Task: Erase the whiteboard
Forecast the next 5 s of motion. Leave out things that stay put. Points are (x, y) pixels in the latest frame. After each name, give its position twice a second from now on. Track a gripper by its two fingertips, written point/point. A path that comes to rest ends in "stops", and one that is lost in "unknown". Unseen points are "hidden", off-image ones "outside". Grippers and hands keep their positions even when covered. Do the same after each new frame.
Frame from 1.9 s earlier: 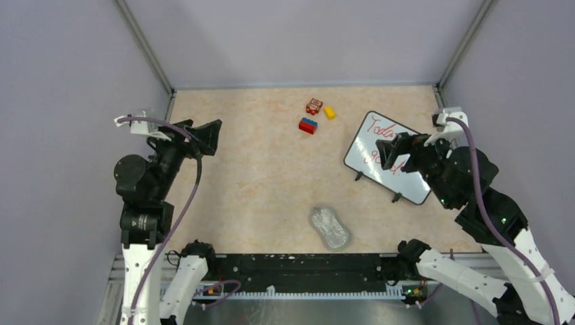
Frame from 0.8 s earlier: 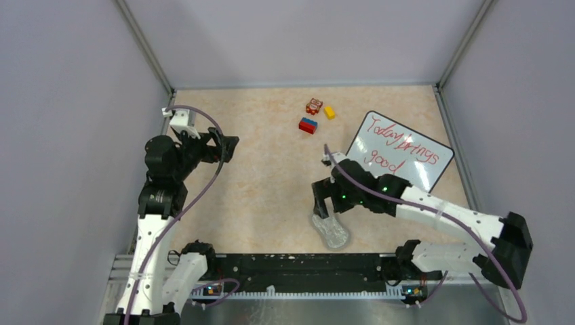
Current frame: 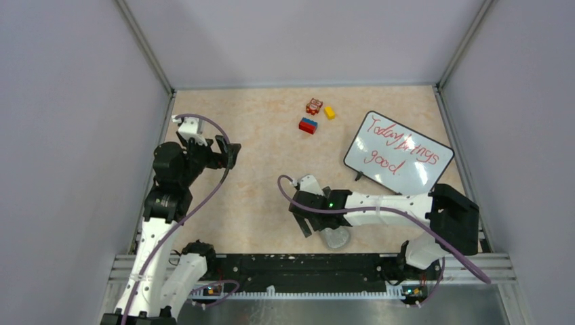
grey eraser sponge: (330, 228) (330, 228) (328, 226) (327, 225) (331, 220) (347, 213) (372, 198) (390, 185) (393, 183) (395, 180) (397, 179)
robot's left gripper: (215, 140)/(239, 144) (215, 140)/(239, 145) (215, 141)/(240, 145) (216, 141)/(240, 145) (217, 142)/(241, 146) (228, 144)/(249, 150) (257, 144)/(273, 151) (312, 142)/(322, 149) (340, 143)/(347, 148) (349, 150)/(354, 154) (352, 152)/(354, 154)
robot's right gripper: (308, 226)/(329, 214) (310, 226)/(329, 216) (312, 224)/(324, 218) (318, 219)/(319, 219) (321, 214)/(322, 213) (337, 197)/(338, 197) (367, 179)/(368, 179) (389, 164)/(390, 164) (391, 163)/(392, 163) (400, 160)/(402, 160) (410, 163)/(411, 163)

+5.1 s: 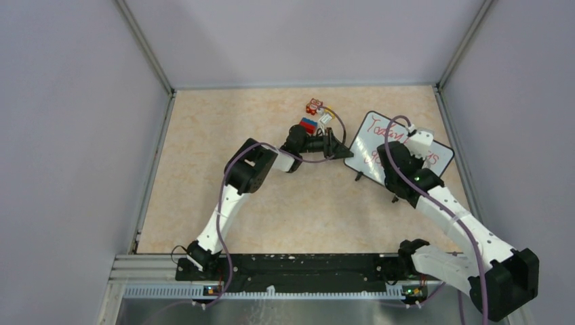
grey eraser sponge: (397, 179) (398, 180) (400, 180) (397, 183) (386, 179) (388, 177) (395, 180) (379, 179) (400, 172) (377, 162) (380, 162)
robot's right gripper: (411, 165)/(412, 166) (413, 171)/(414, 171) (412, 169)/(413, 170) (407, 167)/(408, 168) (391, 160)/(392, 160) (385, 157)/(386, 158) (403, 163)/(404, 163) (376, 162)/(377, 162) (408, 153)/(409, 154) (375, 145)/(376, 145) (394, 146)/(395, 146)

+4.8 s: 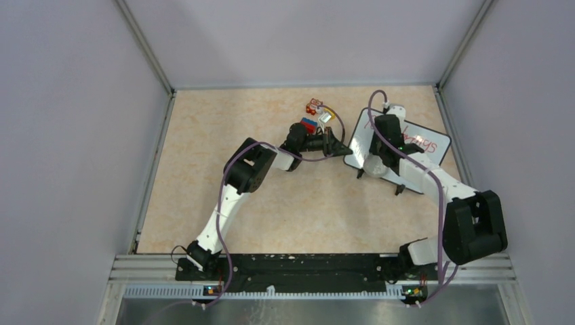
grey eraser sponge: (376, 162) (389, 162) (363, 165) (376, 168) (362, 167) (380, 173) (365, 170) (375, 174) (377, 175) (371, 175) (373, 173)
robot's right gripper: (378, 144)/(379, 144) (391, 147)/(392, 147) (362, 147)/(362, 147) (393, 154)/(394, 155) (357, 151)/(358, 151) (388, 159)/(389, 159) (356, 155)/(357, 155) (379, 160)/(380, 160) (359, 157)/(360, 157) (379, 162)/(380, 162) (361, 157)/(362, 157)

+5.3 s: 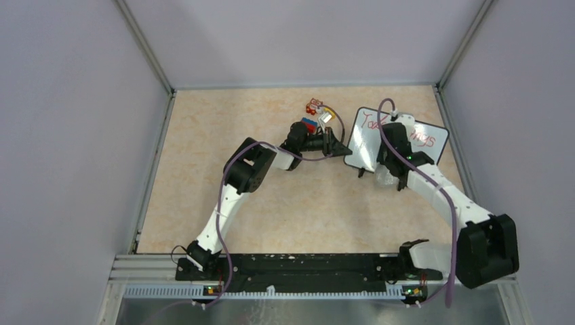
grey eraser sponge: (387, 171) (388, 167) (387, 162) (381, 151) (372, 149) (363, 141) (365, 132) (371, 129) (372, 130) (372, 133) (372, 137)
robot's left gripper: (351, 151)/(352, 152) (344, 144)/(351, 146) (354, 124)/(358, 127) (358, 136)/(359, 137) (360, 140)/(360, 140) stops
robot's right gripper: (385, 154)/(386, 154) (391, 149)/(392, 150) (389, 143)/(390, 143) (384, 131)/(385, 131) (369, 133)/(370, 134) (364, 128)/(365, 128) (364, 110)/(364, 110) (380, 114)/(381, 114) (367, 111)/(368, 111) (388, 120)/(389, 120) (367, 120)/(368, 120)

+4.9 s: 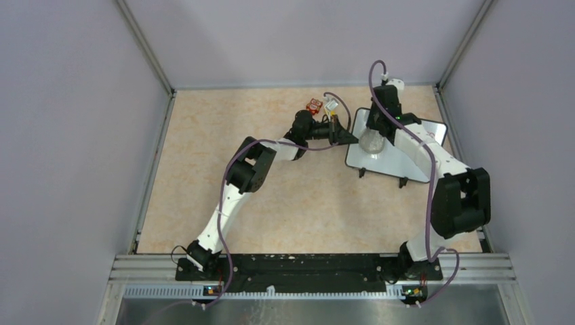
grey eraser sponge: (374, 137) (368, 136) (375, 142) (367, 142) (382, 148) (366, 144) (388, 145) (388, 138) (387, 129) (392, 135) (377, 134)
robot's right gripper: (373, 121)/(374, 121) (368, 121)/(369, 121) (382, 126)/(383, 127) (361, 123)/(362, 123) (386, 133)/(387, 133) (362, 126)/(363, 126) (394, 129)/(395, 129) (365, 107)/(366, 107) (399, 115)/(400, 115) (377, 115)/(378, 115) (381, 119)/(382, 119)

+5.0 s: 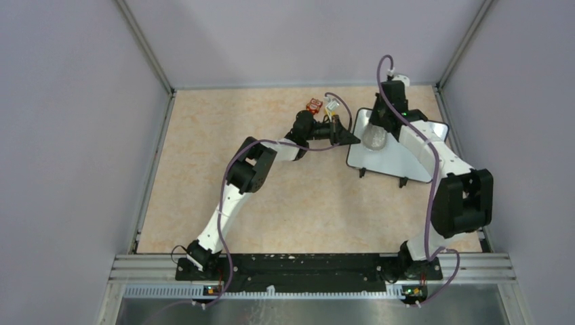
grey eraser sponge: (376, 134) (394, 142) (396, 142) (401, 143) (378, 139) (409, 148) (390, 145) (399, 149) (386, 147) (410, 151) (426, 161)
robot's right gripper: (376, 117)/(377, 117) (392, 126)/(393, 126) (376, 125)/(377, 126) (408, 128)/(409, 129) (373, 120)/(373, 121) (417, 134)/(417, 135) (373, 127)/(374, 127) (413, 137)/(414, 137) (364, 128)/(364, 128) (404, 133)/(405, 133) (431, 146)/(431, 146)

